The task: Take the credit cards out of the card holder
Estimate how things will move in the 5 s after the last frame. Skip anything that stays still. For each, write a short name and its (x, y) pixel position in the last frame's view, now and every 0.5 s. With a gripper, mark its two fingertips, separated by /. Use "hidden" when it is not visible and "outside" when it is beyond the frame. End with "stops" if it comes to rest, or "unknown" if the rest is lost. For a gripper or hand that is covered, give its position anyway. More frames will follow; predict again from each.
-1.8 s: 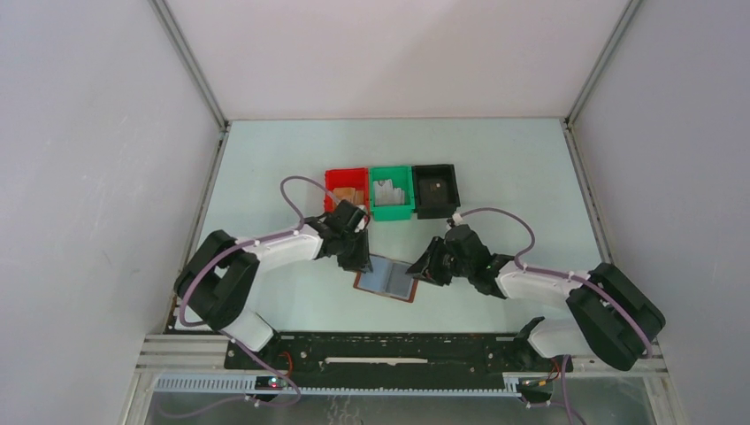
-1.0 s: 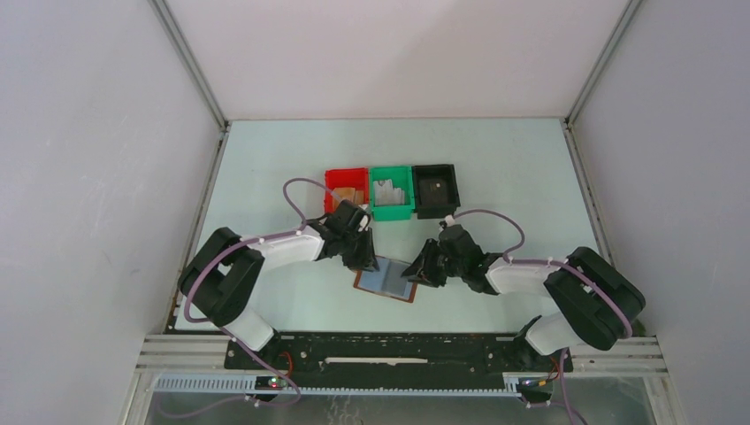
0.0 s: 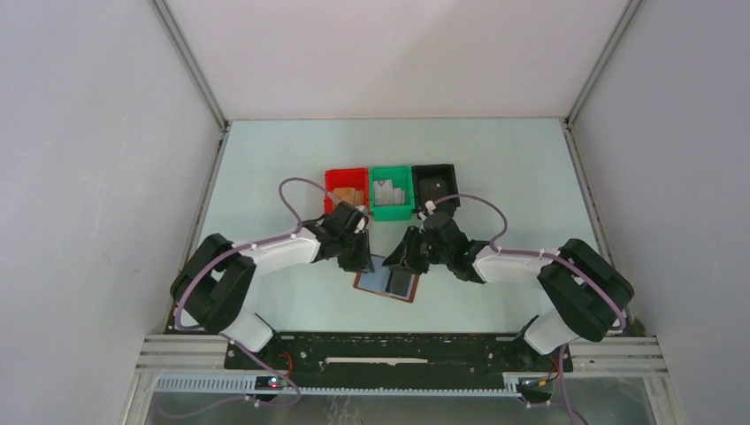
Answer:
robot's left gripper: (368, 270)/(373, 269) (357, 253)/(369, 251) (371, 263)/(382, 261) (381, 277)/(392, 274) (385, 276)/(394, 274) (387, 276)/(393, 275) stops
robot's right gripper: (384, 264)/(389, 266) (368, 264)/(374, 267) (389, 252)/(395, 254) (408, 275)/(413, 277) (405, 272)/(410, 275) (405, 272)/(409, 275) (406, 273)/(411, 276) (405, 275)/(409, 277) (407, 274)/(412, 277) (403, 275)/(407, 278) (402, 274)/(406, 277)

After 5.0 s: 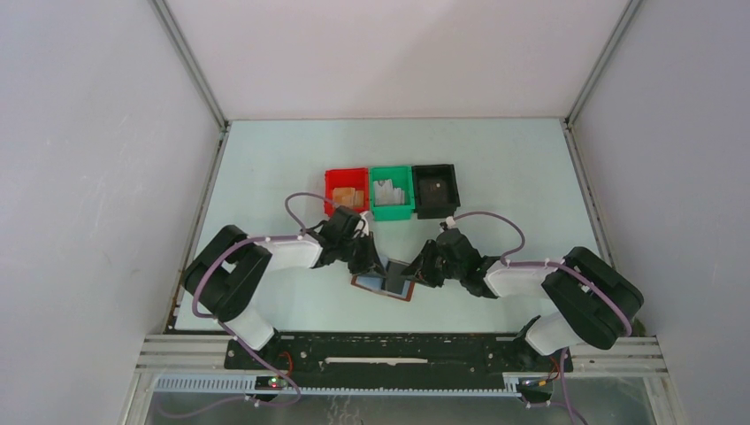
robot's right gripper: (402, 274)/(406, 277) (402, 275)/(406, 277) (402, 276)/(406, 278) (410, 277)/(415, 280) (405, 279)/(411, 282) (420, 284)/(420, 284) (422, 276)/(423, 276) (415, 278)/(415, 278) (410, 278)/(411, 278) stops

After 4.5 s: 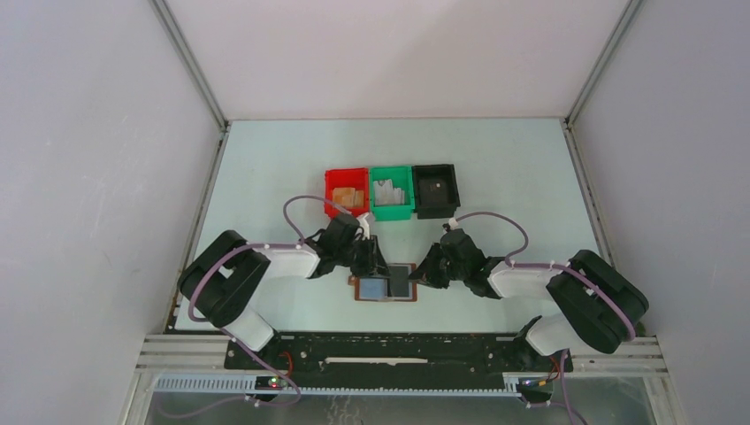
brown card holder: (386, 283) (386, 282) (383, 281) (382, 283) (384, 289) (399, 280) (401, 280) (401, 281) (398, 281) stops
robot's left gripper: (389, 276)/(393, 275) (390, 275)/(390, 275) (386, 273)/(386, 273) (382, 277)/(382, 277) (384, 282)/(384, 282) (403, 271)/(403, 271) (397, 275)/(403, 275) (400, 276)/(405, 276) (398, 281)/(404, 280) (400, 282)/(400, 282) (390, 277)/(390, 277)
robot's right gripper: (409, 278)/(410, 278) (409, 278)/(409, 278) (408, 277)/(408, 277) (408, 276)/(408, 276) (421, 280)/(421, 280) (430, 273)/(431, 273) (429, 279)/(430, 279) (423, 282)/(424, 283) (417, 280)/(417, 280) stops

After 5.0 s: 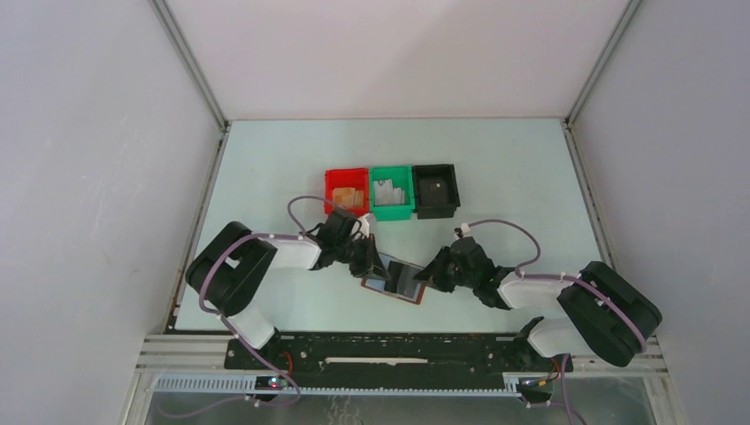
black credit card: (396, 277) (383, 274) (383, 248) (389, 237) (397, 225) (401, 189) (419, 189) (435, 190) stops
robot's left gripper: (389, 277)/(389, 277) (377, 273)/(377, 273) (377, 249)/(377, 249) (382, 236)/(382, 236) (388, 232)/(388, 232) (374, 237)/(386, 232) (339, 239)/(357, 234) (332, 241)/(351, 236) (332, 247)/(351, 242) (346, 255)/(365, 253) (375, 271)/(392, 270)
robot's right gripper: (416, 277)/(416, 277) (420, 277)/(420, 277) (417, 249)/(425, 255) (404, 241)/(410, 247) (400, 234)/(401, 235) (406, 191)/(406, 191) (436, 170)/(436, 170) (448, 182)/(448, 182) (435, 190)/(443, 189) (439, 198)/(448, 200) (418, 267)/(425, 270)

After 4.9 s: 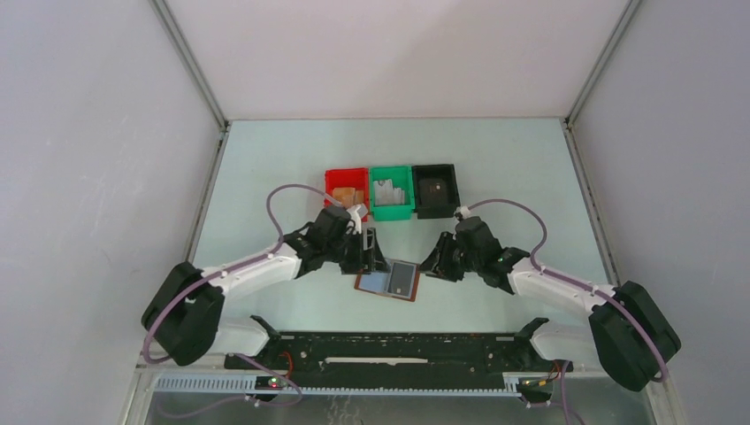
robot's left gripper: (372, 271)/(389, 270) (386, 278)/(399, 274) stops
robot's right gripper: (420, 268)/(426, 271) (406, 267)/(411, 270) (411, 273)/(416, 277) stops

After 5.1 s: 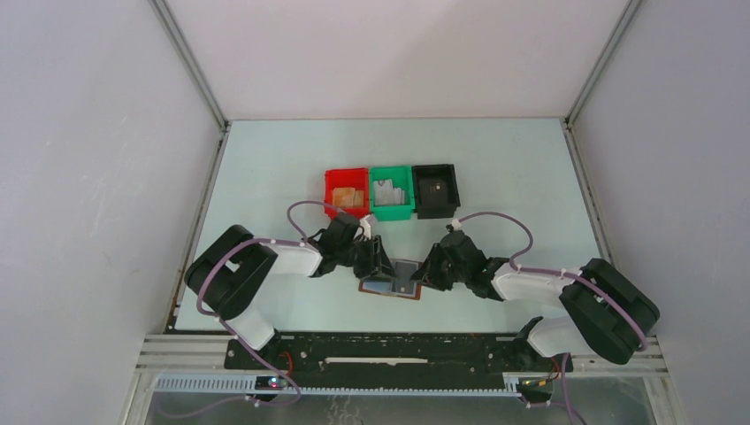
dark grey credit card: (404, 278) (404, 278) (403, 278) (400, 277) (398, 277) (388, 276) (380, 277) stops
robot's left gripper: (391, 279)/(398, 277) (391, 279)/(398, 277) (391, 279)/(398, 277) (391, 279)/(398, 277) (385, 277)/(398, 274) (367, 254)/(382, 251) (353, 257)/(367, 253) (374, 268)/(385, 264) stops
robot's right gripper: (412, 278)/(417, 280) (413, 277)/(418, 279) (410, 278)/(415, 280) (406, 277)/(410, 278) (405, 276)/(409, 278) (389, 264)/(393, 265) (371, 262)/(376, 263) (390, 276)/(394, 277) (390, 273)/(395, 275) (387, 272)/(391, 275) (389, 275)/(389, 275)

